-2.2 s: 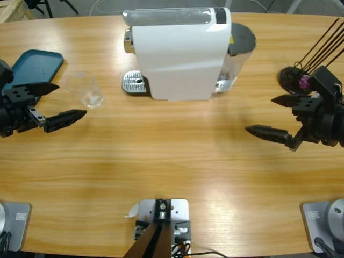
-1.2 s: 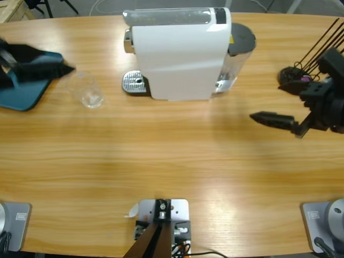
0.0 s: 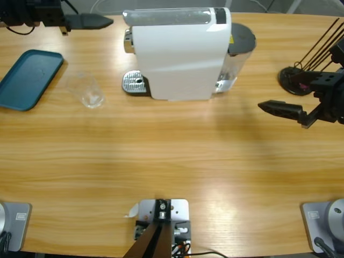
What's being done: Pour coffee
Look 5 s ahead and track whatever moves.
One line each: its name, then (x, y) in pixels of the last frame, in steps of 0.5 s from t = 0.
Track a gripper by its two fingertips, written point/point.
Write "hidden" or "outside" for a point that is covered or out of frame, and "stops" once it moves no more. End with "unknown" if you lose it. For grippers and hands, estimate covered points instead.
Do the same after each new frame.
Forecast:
silver coffee machine lever: (167, 17) (167, 17) (167, 17) (167, 17) (167, 17) (167, 13) (199, 6) (207, 4) stops
robot's left gripper: (99, 21)/outside (105, 25)/outside (109, 25)/outside (113, 22)/(112, 1) (116, 13)/(116, 13) (115, 13)/(115, 13) outside outside outside (21, 56)/(52, 69) (46, 78)/(73, 91)
robot's right gripper: (271, 106)/(302, 80) (270, 106)/(301, 79) (270, 108)/(301, 81) (270, 109)/(300, 82) (269, 108)/(300, 82) (268, 107)/(299, 81) (268, 108)/(298, 82) (267, 108)/(297, 82) (265, 110)/(295, 84) stops

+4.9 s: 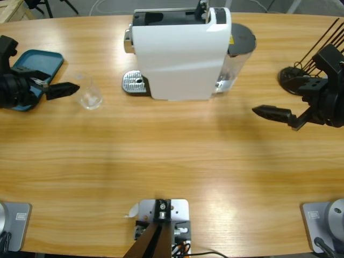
clear glass cup: (84, 91) (84, 91) (85, 90) (85, 87) (85, 87) (85, 87) (86, 87) (86, 87) (109, 70) (122, 68) (122, 74)
robot's left gripper: (40, 77)/(68, 89) (56, 79)/(82, 91) (62, 79)/(88, 91) (51, 83)/(77, 95) (49, 83)/(76, 94) (60, 73)/(87, 83) (67, 80)/(85, 87) (74, 83)/(86, 88) (96, 67)/(104, 73) (119, 64)/(126, 69) (120, 64)/(128, 69)

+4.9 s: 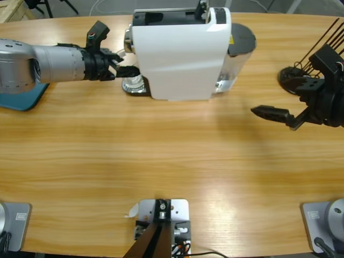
clear glass cup: (130, 70) (94, 90) (114, 56) stops
robot's left gripper: (122, 63)/(129, 68) (84, 87)/(92, 93) (48, 76)/(76, 87) outside/(25, 80) (6, 77)/(34, 89) (7, 78)/(35, 90) (7, 78)/(35, 90) (7, 78)/(35, 90) (10, 80)/(37, 93) stops
robot's right gripper: (263, 111)/(292, 85) (263, 111)/(292, 85) (263, 111)/(292, 85) (288, 101)/(323, 79) (321, 66)/outside (306, 81)/(330, 84) (301, 83)/(324, 87) (303, 80)/(325, 83) (302, 84)/(323, 88) (302, 82)/(322, 86) (303, 82)/(319, 86)

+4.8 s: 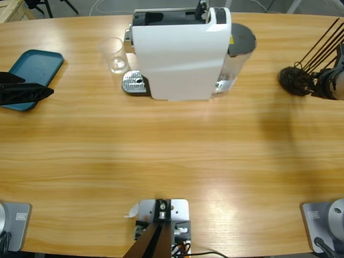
robot's left gripper: (10, 81)/(37, 94) (10, 81)/(37, 94) (11, 82)/(37, 95) (13, 82)/(39, 95) (14, 81)/(39, 94) (16, 82)/(41, 95) (17, 83)/(43, 96) (17, 83)/(43, 96) (18, 82)/(43, 95) (20, 83)/(45, 96) (21, 84)/(46, 97)
robot's right gripper: (301, 82)/(321, 86) (309, 84)/(313, 85) (312, 85)/(312, 85) (321, 82)/(321, 82) (307, 77)/(337, 83) (300, 80)/(325, 85) (298, 80)/(322, 86) (304, 84)/(310, 85) (308, 86)/(308, 86) (315, 86)/(315, 86) (314, 68)/(341, 73)

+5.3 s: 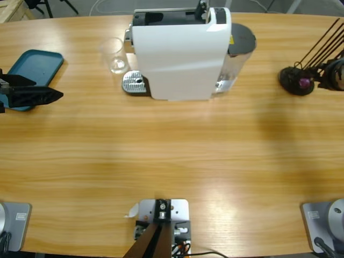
purple coffee capsule: (305, 83) (305, 83) hidden hidden hidden hidden (342, 47) hidden (333, 15) hidden (132, 12)
robot's left gripper: (22, 84)/(47, 97) (24, 85)/(49, 98) (24, 85)/(49, 98) (24, 85)/(49, 98) (24, 85)/(49, 98) (24, 85)/(49, 98) (25, 85)/(50, 98) (26, 84)/(50, 97) (31, 90)/(53, 110) (39, 93)/(61, 112) (41, 93)/(63, 112)
robot's right gripper: (308, 74)/(329, 78) (303, 79)/(319, 82) (310, 81)/(310, 81) (309, 80)/(309, 80) (312, 79)/(312, 79) (321, 77)/(321, 77) outside outside outside outside outside

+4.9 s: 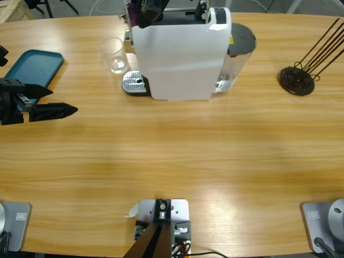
purple coffee capsule: (132, 13) (133, 9) (144, 12) (149, 11) (152, 10) (151, 11) (150, 13) hidden hidden hidden hidden
robot's right gripper: (144, 0)/(144, 0) outside outside outside outside outside (157, 25)/outside outside outside outside outside

